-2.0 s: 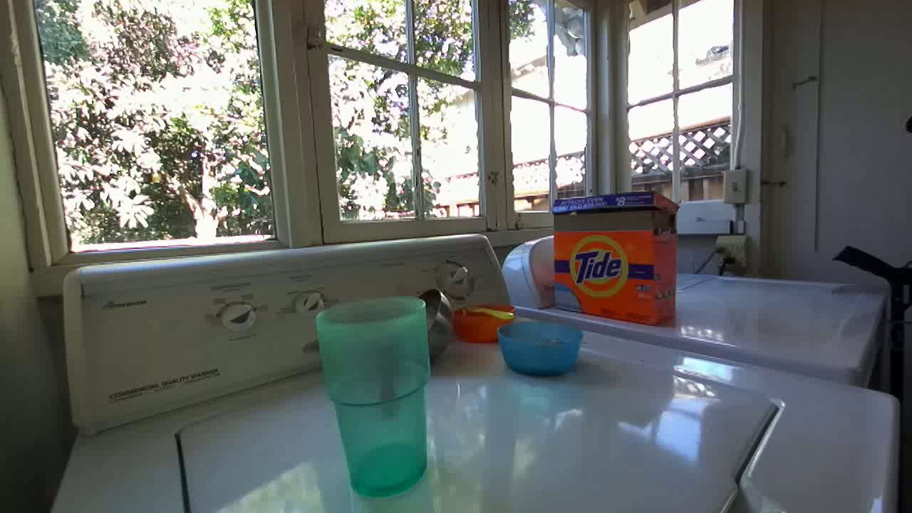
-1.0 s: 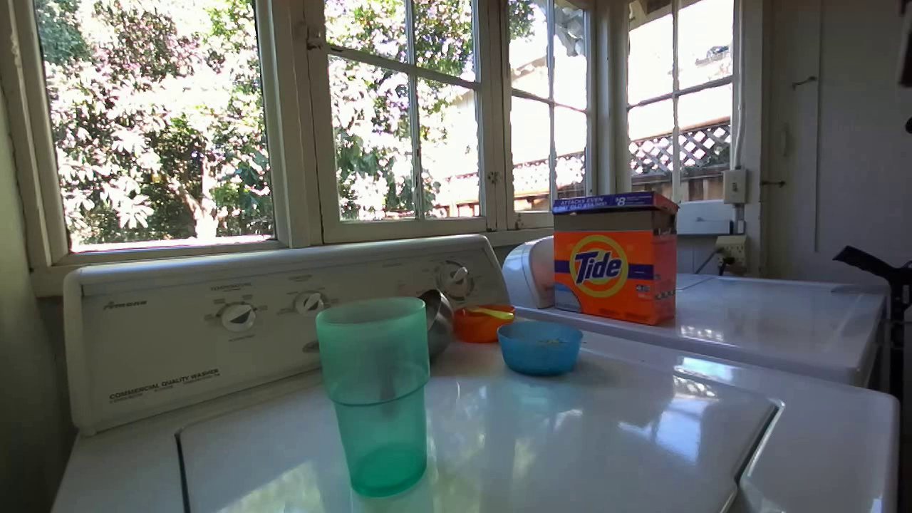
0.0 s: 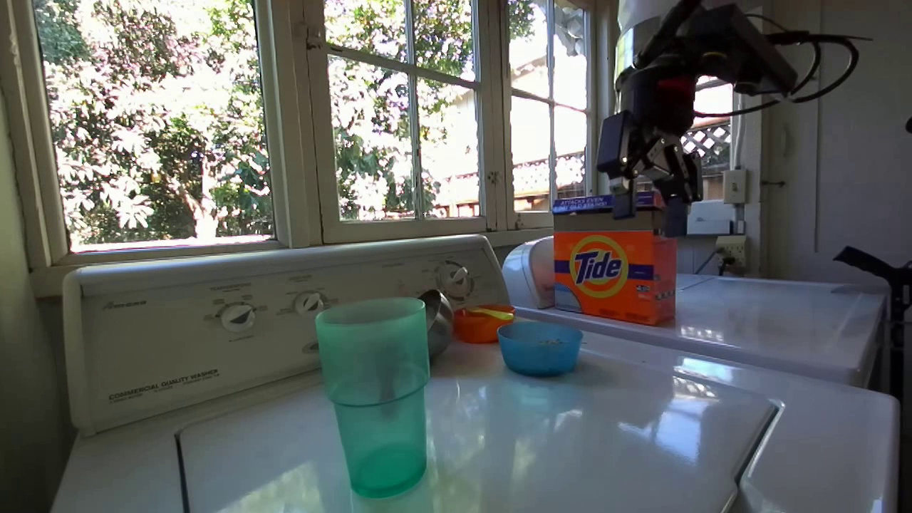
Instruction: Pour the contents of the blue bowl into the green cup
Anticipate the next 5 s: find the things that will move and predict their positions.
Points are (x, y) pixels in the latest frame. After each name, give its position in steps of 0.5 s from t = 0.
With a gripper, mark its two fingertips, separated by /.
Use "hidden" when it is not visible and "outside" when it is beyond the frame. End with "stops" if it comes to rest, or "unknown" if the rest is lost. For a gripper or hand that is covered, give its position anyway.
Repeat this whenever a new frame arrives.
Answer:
blue bowl: (540, 348) (540, 348) (540, 348) (540, 348) (540, 348) (540, 348) (538, 348) (540, 347) (537, 321) (530, 284) (518, 250)
gripper: (675, 237)/(628, 222) (663, 236)/(615, 220) (604, 284)/(557, 268) (596, 314)/(552, 301) (593, 326)/(554, 315) (591, 338)/(558, 330) (579, 345)/(560, 341) (570, 342)/(569, 342) (571, 315)/(569, 315) (567, 254)/(565, 254) (563, 229)/(560, 230)

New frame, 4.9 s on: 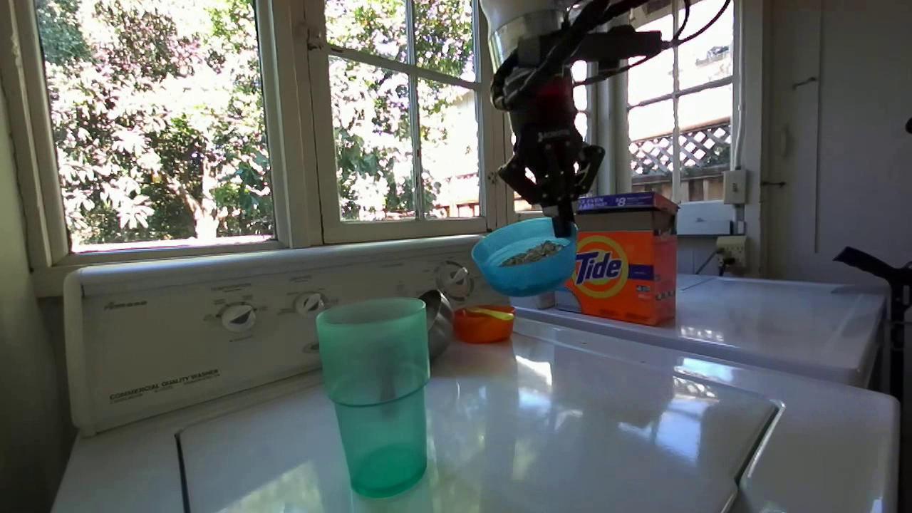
blue bowl: (524, 256) (501, 233) (471, 213) (444, 176) (430, 187) (416, 197) (413, 201) (423, 197) (420, 197) (404, 198) (408, 207)
gripper: (569, 236)/(567, 236) (554, 209)/(551, 210) (521, 183)/(518, 184) (495, 140)/(492, 142) (463, 163)/(460, 165) (459, 158)/(457, 160) (460, 162)/(457, 164) (472, 147)/(470, 149) (460, 148)/(458, 151) (442, 146)/(440, 148) (444, 148)/(441, 151)

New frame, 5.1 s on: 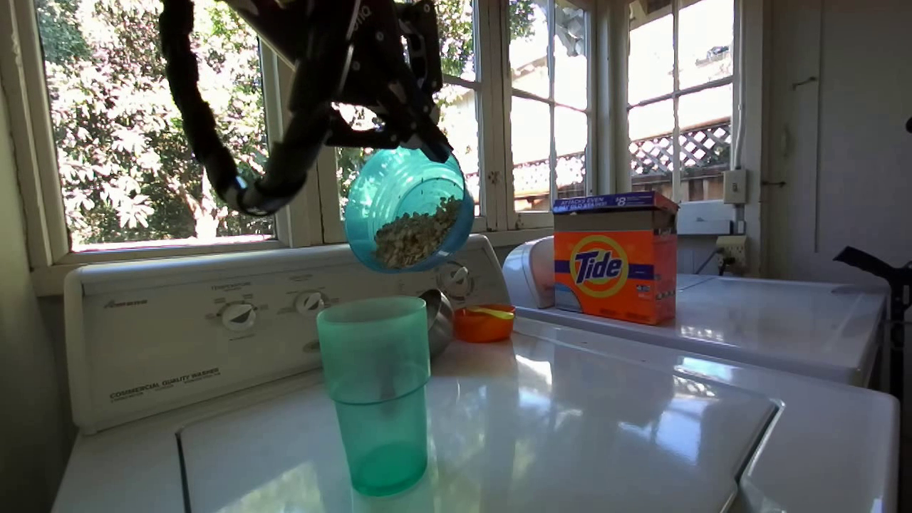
blue bowl: (409, 208) (413, 215) (404, 210) (399, 214) (400, 221) (400, 227) (409, 228) (415, 229) (414, 230) stops
gripper: (444, 149)/(442, 152) (444, 156)/(442, 159) (433, 148)/(431, 151) (426, 150)/(425, 153) (426, 158)/(424, 162) (422, 162)/(421, 165) (429, 160)/(428, 164) (435, 159)/(434, 162) (431, 159)/(430, 162) (432, 165)/(431, 168) (428, 168)/(427, 171)

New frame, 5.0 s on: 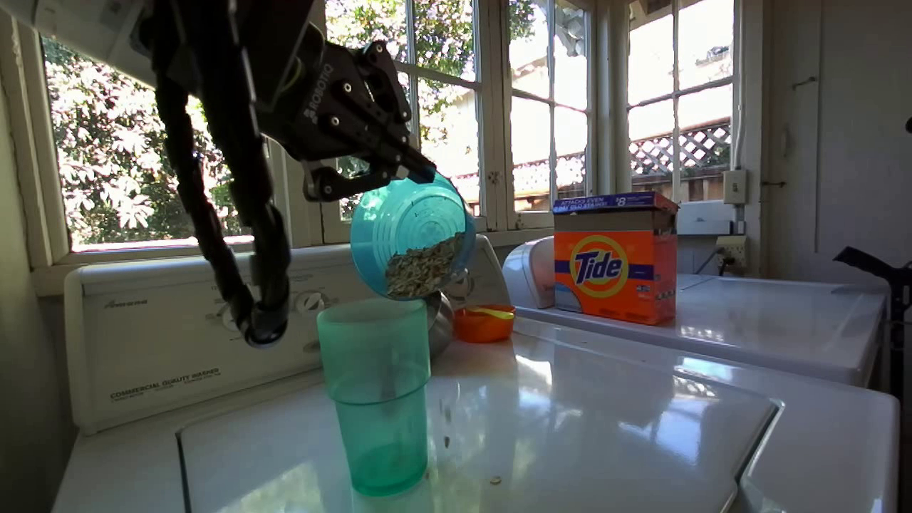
blue bowl: (412, 237) (407, 234) (403, 234) (403, 233) (403, 232) (403, 232) (404, 233) (403, 234) (400, 235) (396, 236) (392, 241)

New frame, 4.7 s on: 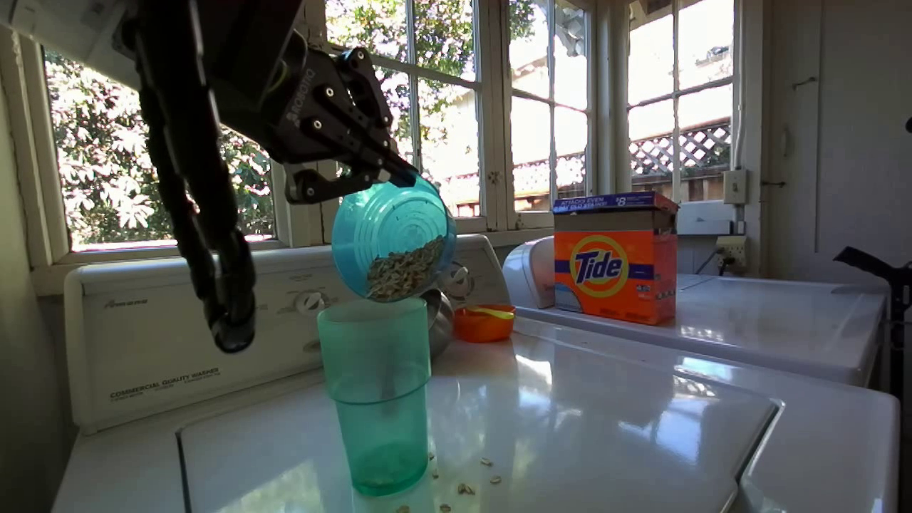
blue bowl: (395, 237) (390, 244) (386, 252) (383, 255) (381, 244) (372, 220) (347, 218) (311, 244) (303, 246) (299, 248) (326, 237)
gripper: (410, 172)/(409, 175) (414, 160)/(413, 163) (423, 164)/(422, 167) (426, 203)/(424, 206) (426, 201)/(423, 204) (422, 162)/(419, 164) (405, 168)/(401, 170) (381, 192)/(377, 194) (367, 201)/(364, 203) (363, 210)/(359, 211) (387, 203)/(384, 204)

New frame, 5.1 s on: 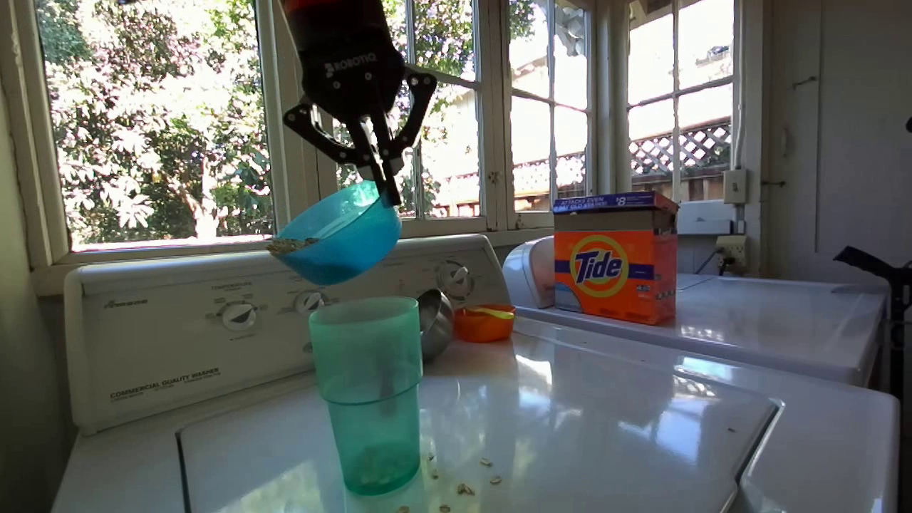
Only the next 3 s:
blue bowl: (336, 234) (352, 253) (359, 260) (375, 255) (416, 317) (460, 357) (503, 383)
gripper: (398, 203)/(394, 204) (406, 223)/(403, 224) (411, 242)/(408, 243) (420, 235)/(417, 235) (457, 303)/(455, 303) (507, 357)/(505, 357) (560, 396)/(540, 392)

